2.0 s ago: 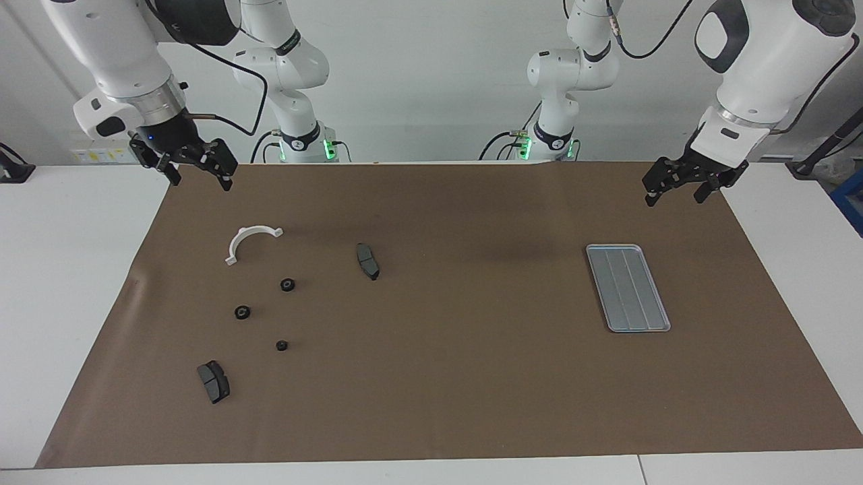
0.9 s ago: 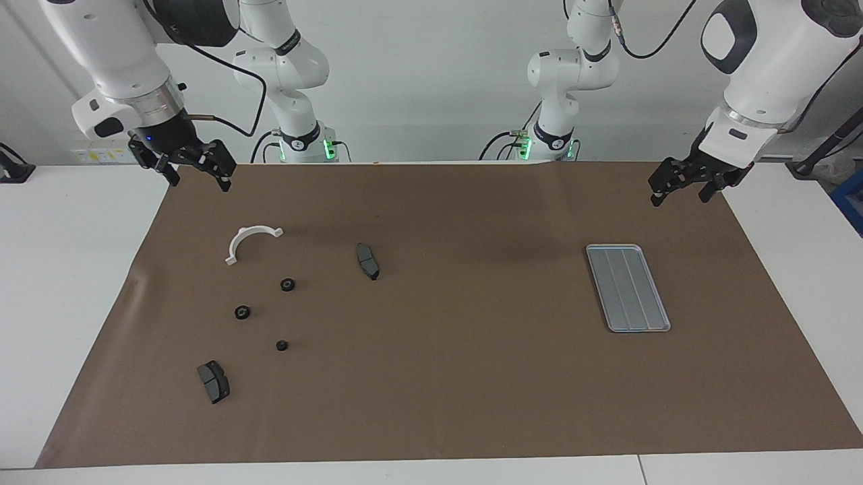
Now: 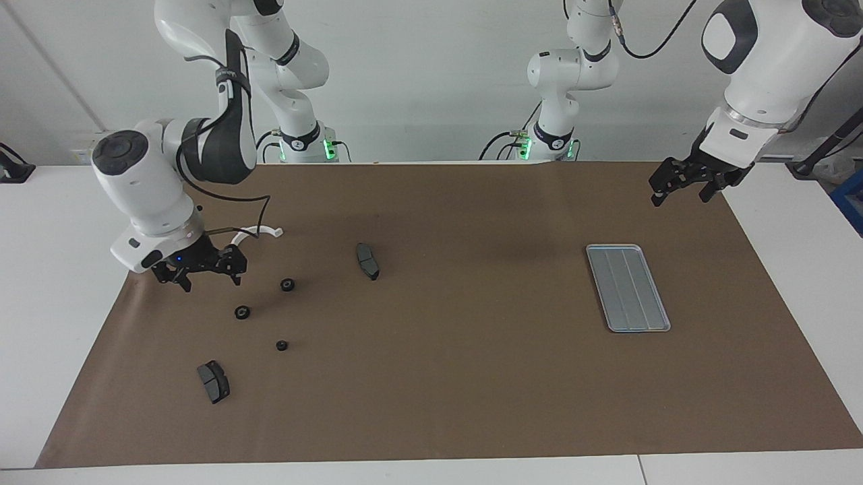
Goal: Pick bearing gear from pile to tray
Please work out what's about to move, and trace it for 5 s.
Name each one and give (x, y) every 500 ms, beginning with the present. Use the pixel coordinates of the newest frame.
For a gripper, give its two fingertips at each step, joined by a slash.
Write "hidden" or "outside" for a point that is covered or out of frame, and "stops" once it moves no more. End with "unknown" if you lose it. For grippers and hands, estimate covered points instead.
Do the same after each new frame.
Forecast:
black bearing gear: (243, 313) (243, 313) (243, 313) (243, 313) (242, 313) (248, 303) (296, 276) (399, 259) (444, 260) (452, 267) (454, 269)
robot's left gripper: (659, 202)/(704, 197) (659, 202)/(704, 197) (659, 202)/(704, 197) (659, 202)/(703, 197) (659, 202)/(703, 197) (659, 202)/(703, 197) (659, 202)/(703, 197) (658, 202)/(703, 197) (658, 201)/(703, 197) (652, 206)/(696, 202) (628, 215)/(669, 208)
robot's right gripper: (190, 290)/(236, 284) (209, 309)/(250, 296) (220, 320)/(258, 307) (225, 320)/(256, 308) (231, 318)/(247, 312) (234, 312)/(249, 307) (283, 277)/(299, 274) (390, 261)/(405, 261) (451, 262)/(464, 263) (451, 268)/(465, 269) (407, 272)/(445, 277)

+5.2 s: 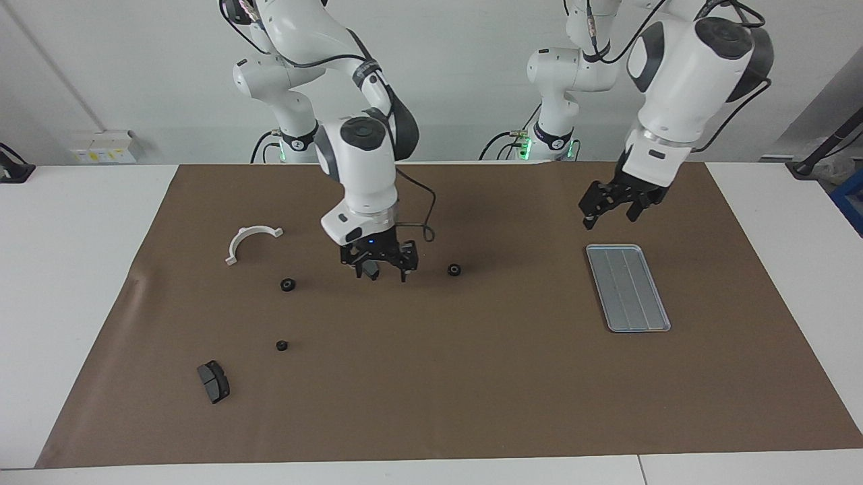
black bearing gear: (454, 269) (454, 269) (454, 269) (454, 269) (454, 269) (453, 269) (465, 275) (535, 287) (609, 290) stops
black bearing gear: (287, 284) (287, 284) (287, 284) (287, 284) (287, 284) (289, 282) (300, 276) (345, 268) (412, 267) (444, 273) (445, 278)
robot's left gripper: (591, 226)/(631, 218) (474, 247)/(514, 240) (435, 279)/(470, 272) (434, 272)/(468, 267) (434, 269)/(464, 265) (440, 270)/(459, 268) (444, 270)/(457, 269) (527, 290)/(540, 286) (623, 287)/(636, 286) (608, 288)/(623, 287) (603, 293)/(638, 291)
robot's right gripper: (362, 276)/(403, 280) (268, 293)/(310, 289) (263, 292)/(301, 280) (270, 287)/(305, 275) (274, 286)/(300, 277) (287, 284)/(299, 281) (282, 274)/(297, 271) (325, 268)/(340, 267) (419, 263)/(432, 263) (442, 270)/(455, 271) (417, 273)/(452, 275)

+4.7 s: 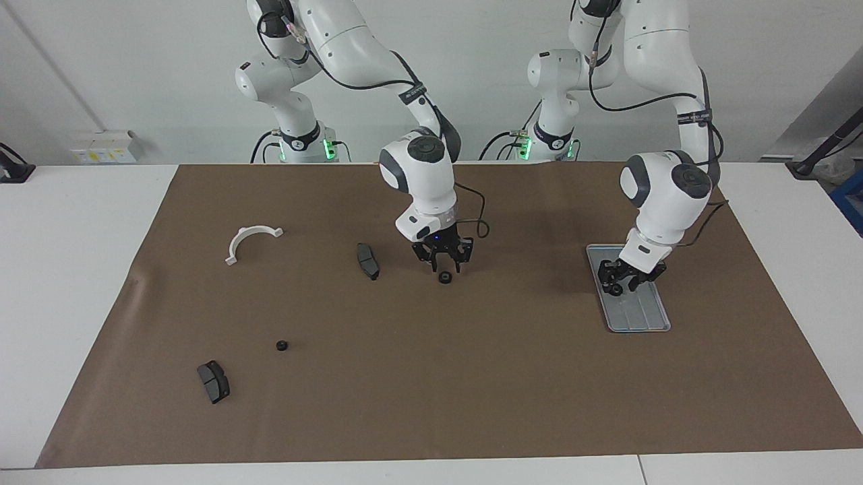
black bearing gear: (445, 278) (445, 278) (445, 278) (445, 278) (445, 278) (445, 278) (445, 278) (493, 296) (602, 299) (643, 286) (638, 281)
small black bearing gear: (282, 346) (282, 346) (282, 346) (282, 346) (282, 346) (282, 346) (282, 346) (279, 335) (333, 305) (415, 276) (449, 275)
robot's left gripper: (607, 290)/(630, 288) (574, 296)/(608, 292) (480, 280)/(511, 275) (436, 273)/(465, 270) (432, 276)/(460, 274) (430, 276)/(454, 274) (437, 276)/(449, 276) (471, 293)/(484, 290) (609, 301)/(623, 299) (644, 282)/(657, 281) (631, 275)/(650, 273)
robot's right gripper: (437, 271)/(457, 272) (380, 279)/(419, 283) (260, 312)/(303, 311) (244, 350)/(286, 346) (260, 350)/(300, 343) (269, 349)/(294, 345) (277, 349)/(287, 347) (273, 342)/(283, 340) (324, 303)/(334, 303) (418, 274)/(428, 276) (449, 279)/(458, 280)

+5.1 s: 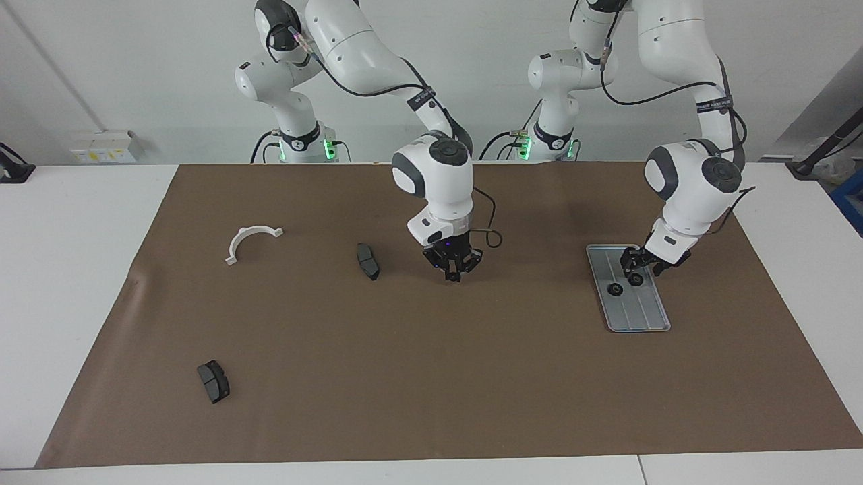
small black bearing gear: (453, 278) (454, 280) (454, 280) (454, 280) (454, 280) (454, 280) (454, 280) (456, 282) (491, 293) (581, 284) (618, 258)
robot's left gripper: (629, 275)/(655, 273) (609, 282)/(645, 278) (528, 280)/(564, 274) (452, 276)/(487, 270) (439, 280)/(471, 276) (440, 280)/(465, 276) (441, 277)/(457, 275) (447, 277)/(453, 276) (483, 294)/(489, 292) (585, 281)/(592, 280) (617, 255)/(619, 255)
robot's right gripper: (449, 279)/(458, 281) (440, 279)/(464, 282) (355, 285)/(397, 290) (259, 266)/(305, 270) (187, 220)/(235, 224) (164, 181)/(214, 185) (168, 179)/(217, 183) (175, 176)/(224, 179) stops

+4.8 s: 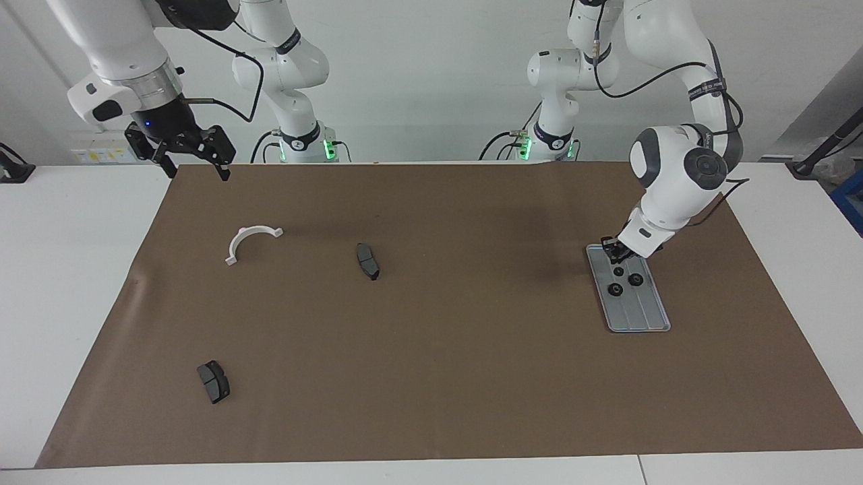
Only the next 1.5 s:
robot's left gripper: (613, 261)/(619, 261) (605, 254)/(609, 254) (611, 251)/(637, 251) (634, 212)/(676, 213)

